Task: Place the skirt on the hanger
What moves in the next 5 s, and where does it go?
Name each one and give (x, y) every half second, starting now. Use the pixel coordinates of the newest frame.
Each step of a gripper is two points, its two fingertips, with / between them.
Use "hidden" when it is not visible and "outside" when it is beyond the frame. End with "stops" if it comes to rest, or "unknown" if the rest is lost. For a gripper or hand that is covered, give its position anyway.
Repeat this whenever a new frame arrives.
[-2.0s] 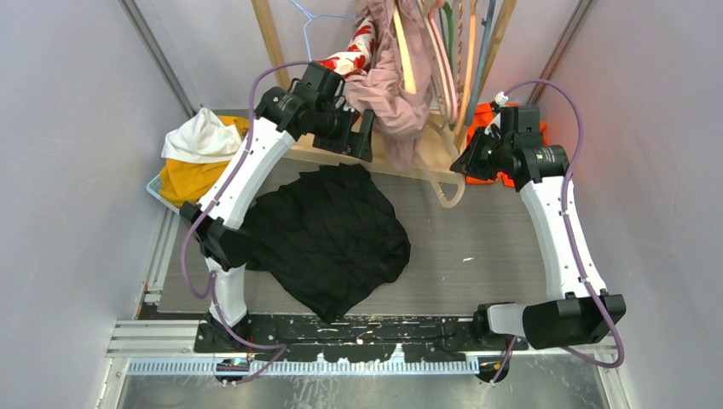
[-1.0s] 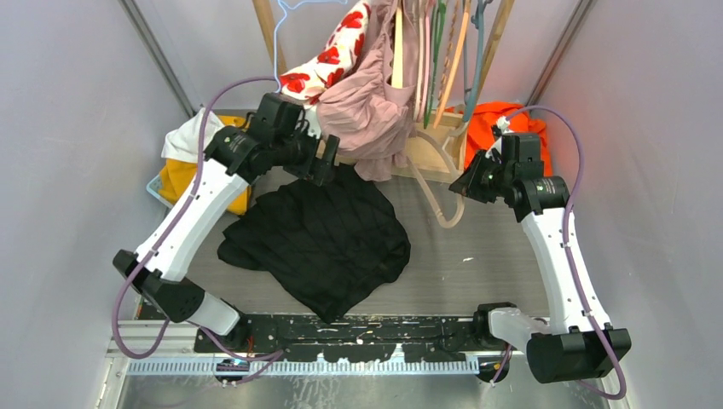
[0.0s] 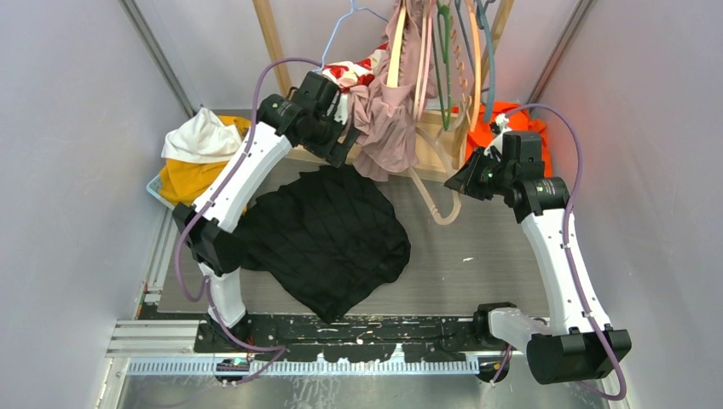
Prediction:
beige plastic hanger: (436, 171) (436, 173) (436, 174) (437, 178) (440, 184) (447, 197) (460, 218) (469, 221) (465, 210) (464, 192) (459, 208)
pink ruffled garment: (387, 102) (385, 103) (377, 100) (376, 100) (380, 102) (382, 100) (386, 101) (384, 99) (386, 96) (368, 93) (367, 92)
red and white floral garment: (355, 73) (352, 83) (346, 79) (355, 72) (358, 79) (353, 87) (355, 87) (353, 87) (355, 86) (340, 82) (338, 83)
robot's left gripper: (318, 147)/(343, 163) (312, 159)/(341, 176) (307, 168)/(337, 184) (301, 175)/(333, 187) (292, 208)/(323, 219) (293, 228)/(324, 240) (318, 245)/(347, 260) (325, 243)/(353, 257) (325, 241)/(353, 256) (324, 243)/(352, 257) (339, 266)/(365, 285)
robot's right gripper: (448, 184)/(450, 185) (448, 185)/(450, 186) (449, 187)/(451, 188) (451, 193)/(453, 193) (456, 199)/(458, 200) (462, 217)/(464, 218) (478, 241)/(480, 242) (479, 252)/(481, 253) (476, 231)/(479, 232) (473, 211)/(475, 211) (486, 234)/(488, 235)

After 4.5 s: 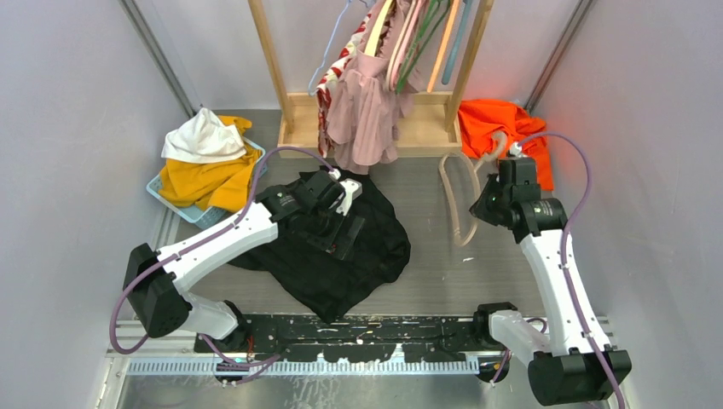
beige plastic hanger: (464, 192) (459, 208) (454, 223) (448, 239) (433, 259) (423, 272) (417, 279) (411, 275) (400, 252) (388, 236) (375, 230)
robot's left gripper: (324, 243)/(352, 257) (340, 266)/(365, 286) (340, 265)/(361, 284) (351, 271)/(351, 271) (340, 238)/(341, 238) (340, 228)/(341, 228) (347, 215)/(348, 215) (347, 213)/(347, 213) (354, 239)/(354, 239) (366, 250)/(367, 250) (379, 257)/(380, 257)
robot's right gripper: (473, 210)/(475, 211) (486, 235)/(488, 236) (479, 263)/(481, 264) (474, 271)/(476, 272) (463, 290)/(465, 291) (457, 304)/(459, 305) (449, 308)/(451, 309) (446, 310)/(448, 311) (428, 278)/(429, 279) (411, 263)/(412, 264) (391, 261)/(392, 262)

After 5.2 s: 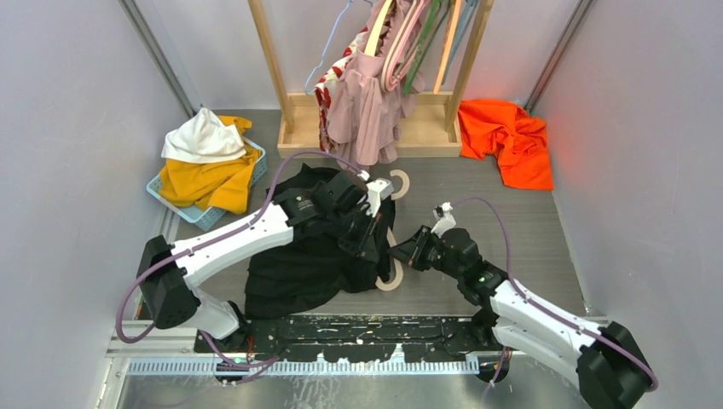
black skirt: (316, 240) (316, 238) (327, 237) (337, 236) (338, 249) (336, 265) stops
beige plastic hanger: (372, 224) (365, 212) hidden hidden hidden hidden hidden hidden hidden hidden (365, 251)
robot's left gripper: (378, 260)/(378, 260) (376, 273)/(376, 273) (396, 270)/(396, 270) (419, 260)/(420, 260) (421, 277)/(422, 277) (401, 280)/(403, 281) (391, 282)/(395, 283) (397, 270)/(400, 272) (378, 261)/(379, 261) (385, 210)/(396, 210) (381, 209)/(393, 205)
robot's right gripper: (389, 250)/(390, 250) (379, 234)/(380, 235) (375, 230)/(376, 230) (371, 225)/(372, 225) (361, 258)/(362, 259) (365, 274)/(380, 279) (401, 269)/(424, 278) (420, 253)/(446, 264) (404, 272)/(426, 280) (398, 274)/(419, 281) (397, 274)/(417, 281)

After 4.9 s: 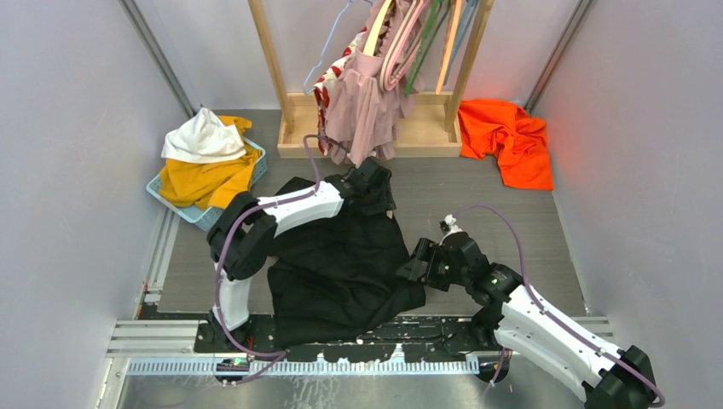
black skirt: (338, 263) (338, 262) (339, 261) (340, 261) (341, 260) (341, 259) (335, 267) (328, 276) stops
beige plastic hanger: (365, 251) (365, 251) (367, 250) (369, 250) (371, 249) (372, 249) (363, 255) (355, 262) (351, 264) (351, 263) (352, 258)
robot's left gripper: (381, 209)/(394, 206) (380, 209)/(393, 205) (385, 212)/(396, 208) (392, 214)/(393, 213) (390, 215)/(399, 213) (395, 211)/(406, 208) (398, 214)/(398, 214) (373, 233)/(374, 233) (368, 230)/(376, 230) (356, 226)/(357, 226) (341, 240)/(341, 240)
robot's right gripper: (397, 273)/(417, 280) (397, 277)/(417, 284) (397, 279)/(416, 286) (398, 280)/(417, 288) (400, 284)/(421, 291) (399, 280)/(420, 288) (399, 274)/(421, 283) (410, 228)/(421, 236) (391, 219)/(403, 228) (382, 221)/(393, 229) (375, 235)/(387, 242)

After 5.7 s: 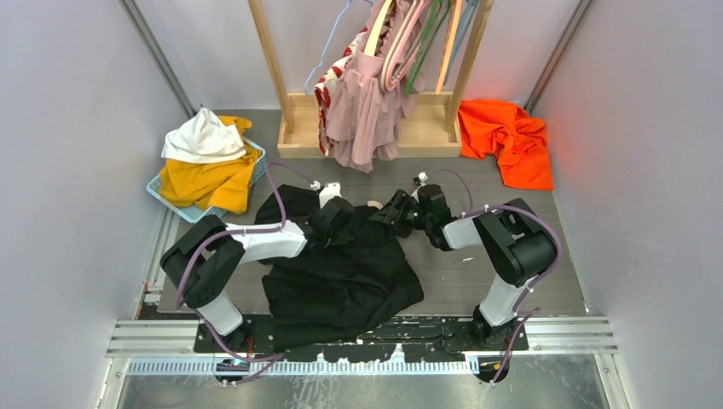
black skirt: (333, 270) (333, 270) (336, 270) (343, 273) (338, 282) (333, 291) (333, 293) (332, 294) (332, 294) (334, 291) (334, 289)
beige plastic hanger: (354, 251) (355, 251) (355, 250) (359, 243) (353, 258) (347, 267) stops
robot's left gripper: (346, 234)/(346, 234) (347, 234)/(347, 234) (347, 234)/(348, 234) (341, 247)/(343, 247) (348, 221)/(358, 221) (337, 223)/(362, 214) (352, 231)/(375, 213) (360, 237)/(378, 221) (367, 232)/(369, 230) stops
robot's right gripper: (372, 218)/(382, 226) (384, 216)/(387, 218) (377, 214)/(379, 215) (381, 206)/(382, 206) (377, 226)/(379, 226) (370, 235)/(371, 235) (368, 237)/(370, 237) (363, 237)/(364, 237) (361, 238)/(363, 238) (363, 253)/(382, 244) (385, 283)/(403, 277)

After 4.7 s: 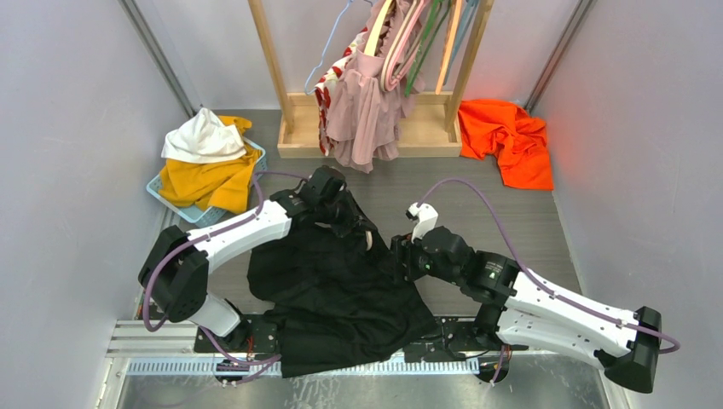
black skirt: (334, 289) (334, 288) (334, 287) (334, 286) (333, 284) (333, 283) (332, 275) (344, 267) (364, 262) (373, 257) (377, 253)
beige plastic hanger: (347, 272) (347, 272) (347, 272) (347, 272) (347, 272) (347, 272) (347, 265) (351, 250) (355, 233) (358, 221) (359, 212)
robot's left gripper: (370, 232)/(373, 229) (371, 232)/(374, 230) (371, 232)/(374, 230) (371, 232)/(374, 230) (370, 232)/(373, 230) (369, 232)/(373, 230) (369, 228)/(372, 227) (362, 218)/(365, 218) (347, 199)/(350, 200) (344, 183)/(347, 183) (345, 178)/(347, 179)
robot's right gripper: (379, 265)/(397, 258) (389, 291)/(407, 285) (392, 302)/(409, 297) (396, 292)/(414, 288) (388, 310)/(399, 308) (391, 320)/(409, 316) (385, 314)/(386, 314) (376, 271)/(376, 271) (394, 254)/(395, 253) (397, 244)/(398, 243) (392, 273)/(393, 273)

